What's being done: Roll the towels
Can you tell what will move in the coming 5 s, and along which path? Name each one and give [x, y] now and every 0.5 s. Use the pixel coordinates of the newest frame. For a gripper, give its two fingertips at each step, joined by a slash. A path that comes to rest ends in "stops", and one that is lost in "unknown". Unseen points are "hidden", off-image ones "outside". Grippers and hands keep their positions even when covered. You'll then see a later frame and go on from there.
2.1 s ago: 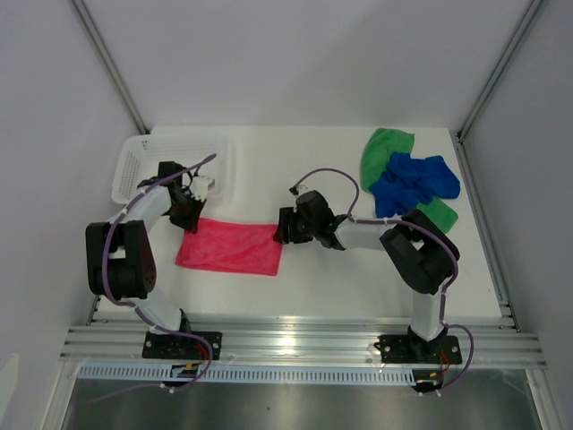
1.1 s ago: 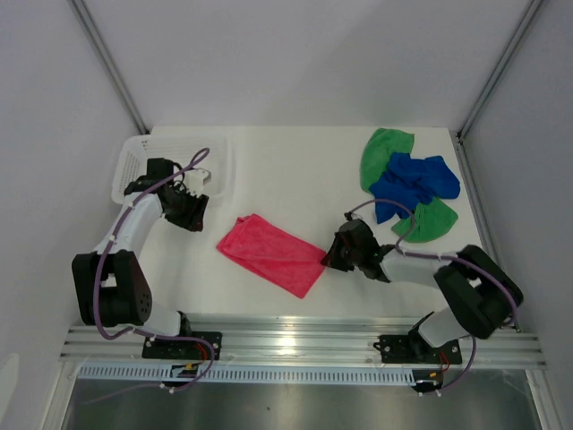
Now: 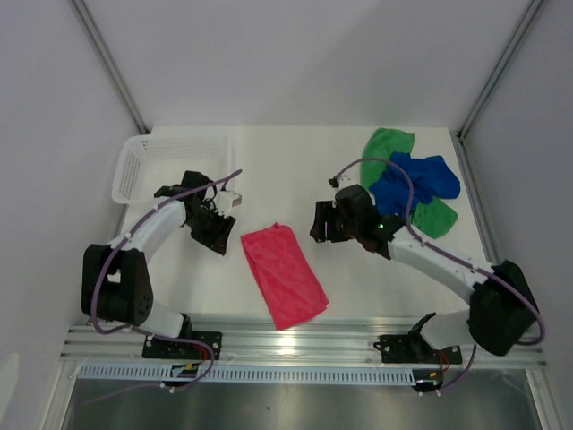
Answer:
red towel: [284, 275] [284, 275] [284, 275] [284, 275] [285, 275] [290, 275] [295, 270] stops
robot's left gripper: [214, 247]/[225, 253] [226, 245]/[236, 250] [238, 232]/[246, 235] [238, 238]/[245, 240] [237, 241]/[244, 243] [239, 223]/[246, 226] [275, 219]/[279, 223] [275, 224]/[278, 227] [272, 224]/[275, 228] [272, 230]/[274, 232] [273, 232]/[273, 232]
robot's right gripper: [311, 234]/[328, 232] [287, 229]/[299, 225] [291, 223]/[294, 223] [276, 221]/[282, 221] [280, 230]/[282, 230] [300, 227]/[300, 227] [311, 221]/[318, 223] [316, 225]/[321, 227] [317, 227]/[322, 228] [314, 223]/[318, 224] [313, 228]/[314, 228]

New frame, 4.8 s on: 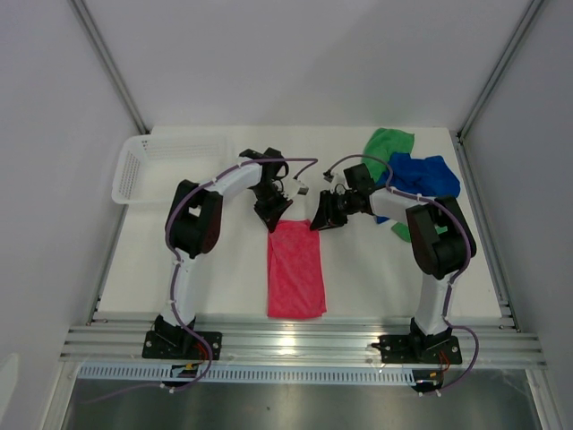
red towel: [295, 270] [295, 270] [295, 268] [295, 267] [295, 265] [295, 264] [294, 262] [293, 258] stops
robot's left gripper: [273, 232]/[273, 232] [272, 230]/[272, 230] [269, 225]/[269, 225] [267, 216]/[271, 221] [270, 210]/[273, 217] [269, 217]/[272, 222] [271, 221]/[271, 221] [268, 215]/[268, 215] [266, 212]/[266, 212] stops
robot's right gripper: [311, 228]/[315, 229] [315, 229]/[315, 229] [313, 221]/[313, 221] [312, 219]/[312, 219] [312, 216]/[312, 216] [313, 217]/[313, 217] [313, 218]/[313, 218] [311, 208]/[311, 208] [310, 209]/[313, 209] [315, 200]/[317, 200] [296, 214]/[296, 214]

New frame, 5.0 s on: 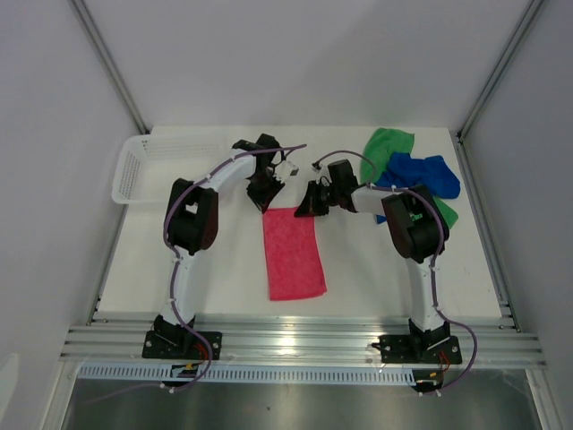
robot's left gripper: [263, 210]/[264, 212] [260, 203]/[266, 209] [286, 267]/[282, 283] [284, 286]/[280, 304] [282, 291]/[282, 291] [275, 281]/[275, 281] [274, 278]/[274, 278] [270, 278]/[270, 278] [271, 278]/[271, 278] [270, 281]/[270, 281] [264, 281]/[265, 291]
robot's right gripper: [296, 215]/[296, 215] [297, 208]/[299, 209] [332, 187]/[339, 188] [335, 228]/[344, 228] [335, 235]/[344, 231] [324, 274]/[328, 258] [304, 293]/[305, 276] [301, 285]/[306, 270] [302, 296]/[307, 279] [305, 286]/[305, 286] [301, 285]/[301, 285]

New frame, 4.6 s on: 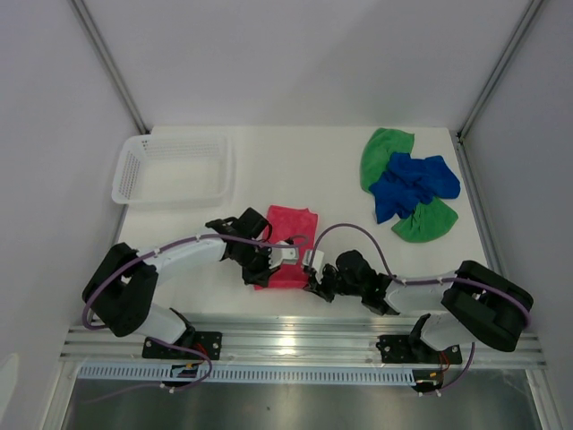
robot's left gripper: [267, 284]/[267, 285] [263, 283]/[263, 294] [261, 288]/[261, 288] [260, 290]/[260, 290] [262, 283]/[262, 283] [263, 280]/[263, 280] [262, 276]/[263, 277] [263, 258]/[265, 264] [263, 275]/[262, 285] stops
robot's right gripper: [303, 287]/[303, 287] [301, 284]/[301, 284] [301, 286]/[301, 286] [304, 289]/[304, 289] [310, 284]/[312, 279] [306, 275]/[307, 274] [291, 281]/[291, 281] [292, 273]/[292, 273] stops

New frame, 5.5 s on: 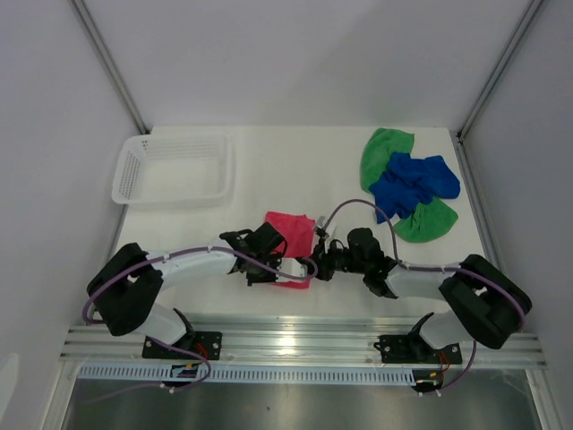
red towel: [286, 251] [281, 256] [280, 256] [278, 257] [278, 257] [282, 260] [286, 266] [286, 262] stops
robot's left gripper: [266, 279]/[266, 279] [262, 283]/[262, 283] [261, 283]/[261, 283] [261, 284]/[261, 284] [259, 277]/[259, 284] [258, 280]/[258, 282] [261, 283]/[261, 283] [261, 261]/[264, 267] [263, 248]/[265, 259] [269, 268]/[267, 282] [269, 269]/[267, 282]
robot's right gripper: [298, 268]/[299, 266] [307, 284]/[310, 273] [297, 289]/[299, 274] [294, 290]/[295, 284] [295, 284]/[295, 284] [298, 282]/[298, 282] [301, 287]/[301, 287] [303, 277]/[303, 277] [302, 274]/[302, 274] stops

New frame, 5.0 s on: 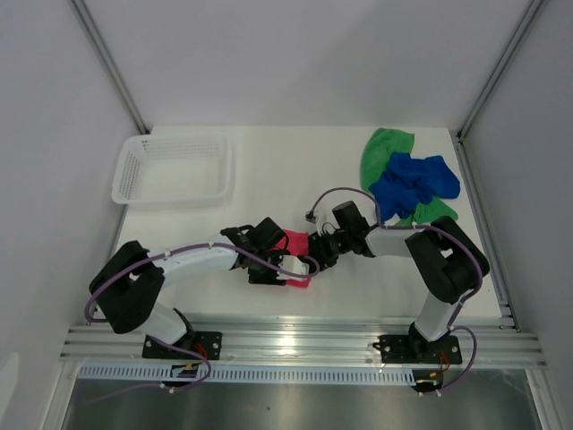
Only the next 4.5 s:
red towel: [285, 259] [287, 258] [282, 262] [279, 266] [278, 267] [278, 267] [278, 267] [281, 269] [281, 278] [284, 276]
robot's left gripper: [269, 269]/[267, 282] [269, 273]/[269, 273] [263, 278]/[263, 278] [262, 282]/[262, 282] [262, 281]/[262, 281] [262, 281]/[262, 281] [261, 277]/[261, 285] [258, 276]/[259, 285] [258, 290]/[258, 290] [261, 269]/[263, 275]
robot's right gripper: [302, 272]/[305, 270] [314, 264]/[318, 260] [305, 281]/[308, 269] [296, 285]/[298, 269] [293, 290]/[295, 275] [292, 281]/[293, 276] [294, 277]/[294, 276] [297, 276]/[297, 275] [297, 288]/[297, 287] [301, 278]/[301, 277]

